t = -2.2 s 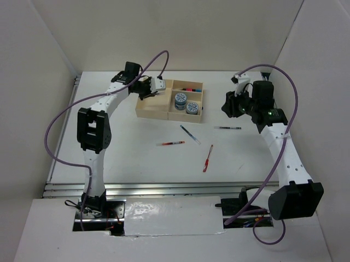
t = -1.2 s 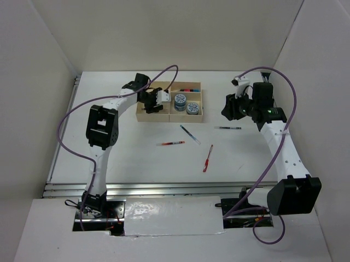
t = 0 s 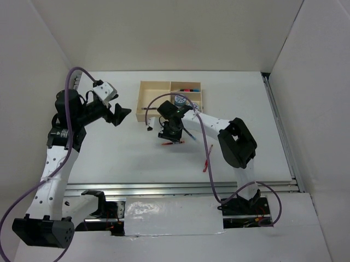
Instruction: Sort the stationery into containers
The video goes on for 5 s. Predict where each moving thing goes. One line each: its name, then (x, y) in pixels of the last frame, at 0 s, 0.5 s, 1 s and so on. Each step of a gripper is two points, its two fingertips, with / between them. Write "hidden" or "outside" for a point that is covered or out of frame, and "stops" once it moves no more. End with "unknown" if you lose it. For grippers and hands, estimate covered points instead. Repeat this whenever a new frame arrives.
orange pen: (171, 144) (169, 130) (168, 114) (164, 105) (159, 108) (156, 100) (151, 82) (155, 97) (155, 109) (153, 112) (153, 112)
robot's left gripper: (119, 95)/(131, 109) (119, 101)/(131, 113) (110, 115)/(121, 122) (143, 119)/(148, 125) (155, 104)/(159, 106) (159, 92)/(160, 93) (158, 77)/(159, 79) (164, 97)/(165, 98) (162, 104)/(163, 111) (160, 93)/(165, 103) (133, 55)/(144, 67)
robot's right gripper: (174, 142)/(174, 138) (177, 144)/(177, 144) (172, 137)/(172, 136) (164, 112)/(165, 112) (161, 118)/(161, 118) (164, 116)/(171, 112) (200, 115)/(208, 113) (212, 122)/(222, 119) (210, 126)/(220, 123) (190, 130)/(197, 125) (190, 138)/(194, 134)

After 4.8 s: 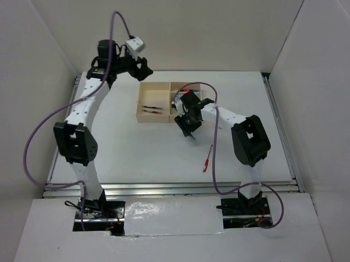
blue pen: (190, 134) (183, 135) (176, 133) (168, 118) (160, 103) (153, 84) (155, 93) (155, 97) (150, 101) (153, 104) (155, 108)
robot's left gripper: (145, 62)/(154, 72) (129, 66)/(140, 78) (150, 129)/(149, 146) (165, 139)/(160, 152) (165, 142)/(164, 144) (143, 82)/(143, 84) (151, 94)/(150, 95) (150, 95)/(150, 97) (146, 99)/(146, 101) (152, 105)/(151, 110) (152, 92)/(154, 103)
robot's right gripper: (186, 135)/(191, 131) (192, 137)/(192, 137) (179, 140)/(179, 140) (174, 151)/(175, 151) (174, 149)/(176, 147) (214, 114)/(219, 114) (218, 121)/(223, 121) (217, 124)/(222, 124) (216, 126)/(221, 126) (218, 135)/(223, 132) (212, 144)/(217, 141)

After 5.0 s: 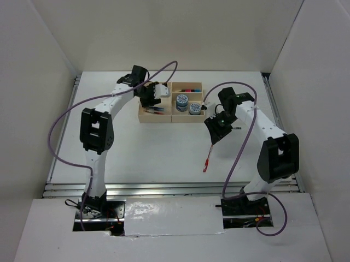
red pen: (208, 158) (208, 158) (208, 159) (211, 166) (211, 166) (211, 166) (190, 140) (170, 110) (166, 109) (158, 85) (148, 87)
robot's left gripper: (152, 95)/(153, 105) (123, 54)/(138, 69) (117, 74)/(133, 91) (117, 84)/(133, 101) (118, 86)/(133, 103) (119, 88)/(134, 105) (135, 116)/(147, 129) (162, 115)/(171, 123) (170, 111)/(173, 113) (160, 83)/(161, 84) (152, 86)/(153, 88)
robot's right gripper: (213, 143)/(217, 140) (205, 153)/(215, 153) (204, 150)/(211, 150) (206, 150)/(213, 150) (199, 159)/(204, 156) (205, 163)/(209, 161) (190, 140)/(190, 140) (168, 105)/(168, 105) (165, 105)/(165, 105) (189, 91)/(199, 88) (213, 108)/(224, 109)

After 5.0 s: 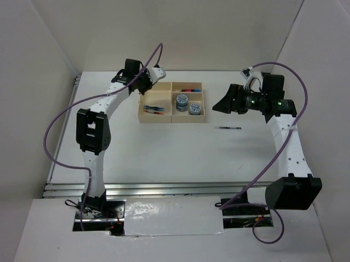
red pen: (148, 87) (156, 91) (157, 94) stops
black pen with clear cap: (228, 128) (228, 128) (228, 128) (228, 128) (228, 128) (228, 128) (228, 128) (227, 127) (217, 115) (189, 120) (181, 120)
robot's left gripper: (151, 86)/(152, 87) (161, 88)/(162, 89) (158, 91)/(159, 93) (157, 96)/(158, 100) (158, 94)/(160, 101) (162, 52)/(171, 67) (150, 87)/(159, 99) (146, 87)/(154, 100) (142, 97)/(152, 105) (161, 102)/(168, 107) (169, 105)/(174, 108)
robot's right gripper: (213, 107)/(223, 107) (218, 113)/(228, 114) (218, 115)/(228, 116) (217, 116)/(227, 118) (223, 120)/(235, 118) (237, 121)/(244, 113) (228, 127)/(231, 121) (229, 131)/(230, 129) (224, 120)/(224, 120) (186, 125)/(186, 124) (180, 123)/(180, 123)

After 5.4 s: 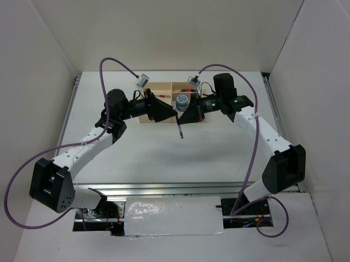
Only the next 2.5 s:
black pen with clear cap: (178, 120) (175, 116) (165, 105) (155, 94) (154, 97) (156, 100)
robot's left gripper: (173, 108)/(177, 112) (177, 108)/(178, 109) (164, 74)/(166, 77) (158, 89)/(159, 91) (159, 94)/(159, 97) (161, 95)/(162, 100)
robot's right gripper: (177, 122)/(177, 122) (174, 122)/(174, 121) (194, 117)/(197, 114) (201, 119)/(204, 116) (202, 120)/(205, 118) (204, 121)/(206, 120)

